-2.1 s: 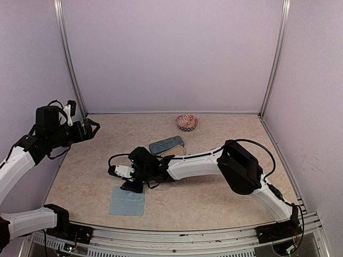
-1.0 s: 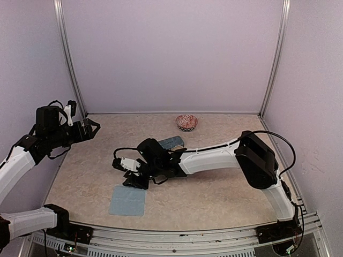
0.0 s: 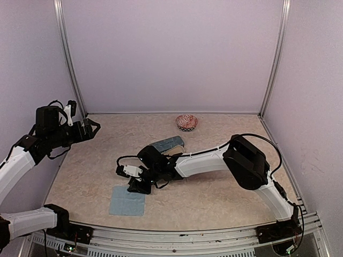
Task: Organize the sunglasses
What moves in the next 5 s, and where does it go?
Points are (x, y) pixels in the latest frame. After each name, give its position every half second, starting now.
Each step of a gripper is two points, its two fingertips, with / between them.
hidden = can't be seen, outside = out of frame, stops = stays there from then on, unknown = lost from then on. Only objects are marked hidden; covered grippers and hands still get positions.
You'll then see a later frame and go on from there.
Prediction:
robot's right gripper: (129, 191)/(130, 185) (129, 189)/(129, 188) (131, 188)/(131, 188) (128, 191)/(128, 191) (126, 199)/(126, 199) (126, 204)/(126, 204) (129, 216)/(128, 212) (140, 198)/(142, 192) (141, 200)/(144, 194) (139, 204)/(142, 197) (140, 204)/(141, 200)

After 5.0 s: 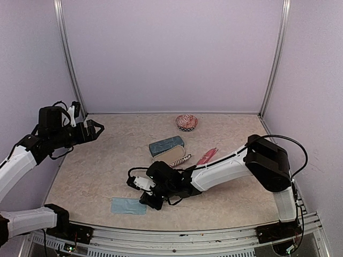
light blue cleaning cloth: (129, 206) (149, 206) (164, 205) (169, 205) (169, 206) (169, 206) (169, 205) (169, 200) (169, 178) (170, 157) (173, 149)
robot's left gripper: (88, 133)/(104, 128) (110, 148)/(124, 145) (140, 174)/(152, 178) (152, 187)/(162, 193) (156, 190)/(164, 197) (159, 195)/(164, 199) (158, 197)/(159, 199) (159, 194)/(159, 194) (156, 174)/(156, 174) (158, 152)/(159, 152) (162, 147)/(162, 147)
robot's right gripper: (141, 203)/(142, 200) (160, 201)/(160, 201) (182, 200)/(182, 200) (183, 202)/(183, 202) (182, 202)/(182, 202) (182, 202)/(182, 202) (182, 202)/(182, 202) (183, 195)/(183, 195) (182, 171)/(182, 171) (183, 142)/(183, 142) (184, 139)/(184, 139)

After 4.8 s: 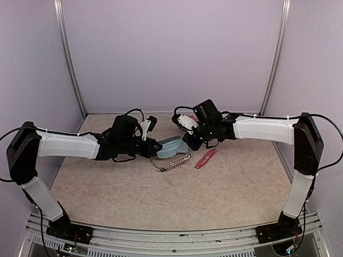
light blue cleaning cloth: (172, 148) (174, 151) (173, 154) (173, 156) stops
robot's left gripper: (161, 147)/(161, 147) (164, 151)/(164, 151) (162, 156)/(162, 156) (161, 156)/(161, 156) (156, 156)/(164, 157) (155, 149)/(164, 151) (138, 132)/(150, 132) (108, 126)/(128, 122) (103, 128)/(122, 124) stops
robot's right gripper: (184, 139)/(184, 139) (184, 142)/(184, 142) (182, 145)/(182, 145) (180, 146)/(180, 146) (179, 148)/(181, 145) (180, 143)/(183, 138) (170, 143)/(171, 143) (162, 155)/(162, 155) (162, 159)/(162, 159) (169, 146)/(169, 146) (175, 153)/(175, 153)

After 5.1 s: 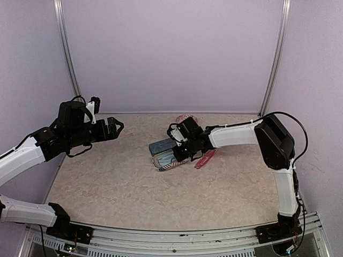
light blue cleaning cloth: (172, 157) (172, 157) (173, 157) (173, 157) (173, 157) (172, 156) (171, 155) (171, 168) (175, 184) stops
striped open glasses case: (171, 158) (172, 159) (172, 159) (172, 159) (172, 159) (171, 158) (171, 157) (170, 170) (174, 186) stops
robot's left gripper: (104, 129)/(123, 125) (106, 131)/(125, 127) (111, 133)/(129, 130) (104, 132)/(122, 127) (93, 130)/(111, 126) (93, 133)/(110, 129) (92, 133)/(110, 129) (93, 135)/(111, 131) stops
robot's right gripper: (176, 154)/(176, 154) (175, 154)/(175, 154) (177, 144)/(181, 141) (180, 165)/(181, 155) (180, 169)/(178, 158) (178, 168)/(176, 160) (175, 168)/(174, 166) (173, 183)/(173, 182) (175, 201)/(175, 200) (174, 203)/(174, 197) (172, 199)/(172, 192)

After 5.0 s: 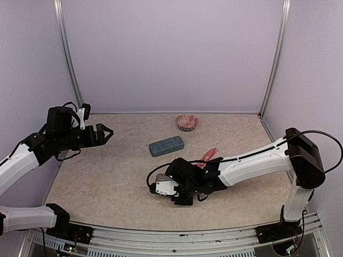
pink sunglasses: (206, 158) hidden hidden (206, 158) (206, 158) (206, 158) (206, 157) (202, 141) (183, 142) (176, 176) (176, 184)
robot's right gripper: (172, 199)/(172, 192) (178, 168)/(180, 160) (201, 144)/(209, 142) (202, 154)/(210, 156) (202, 156)/(208, 159) (202, 158)/(206, 160) (205, 157)/(205, 157) (204, 144)/(204, 144) (188, 145)/(188, 145) (183, 177)/(183, 177) (183, 183)/(183, 183)

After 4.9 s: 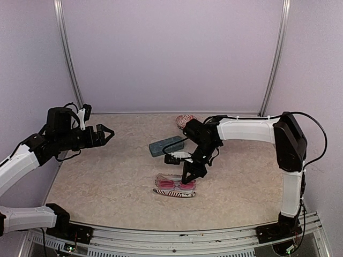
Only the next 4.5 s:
robot's left gripper: (97, 137)/(113, 133) (97, 137)/(113, 133) (97, 137)/(113, 133) (98, 137)/(114, 134) (108, 140)/(122, 137) (141, 154)/(143, 154) (164, 161)/(164, 161) (169, 170)/(169, 170) (168, 181)/(168, 181) (167, 184)/(167, 184)
robot's right gripper: (183, 183)/(183, 183) (182, 182)/(182, 182) (183, 180)/(183, 178) (182, 174)/(182, 170) (183, 181)/(183, 177) (182, 203)/(182, 203) (179, 204)/(179, 204) (182, 198)/(182, 198) (189, 188)/(189, 188) (195, 187)/(195, 187)

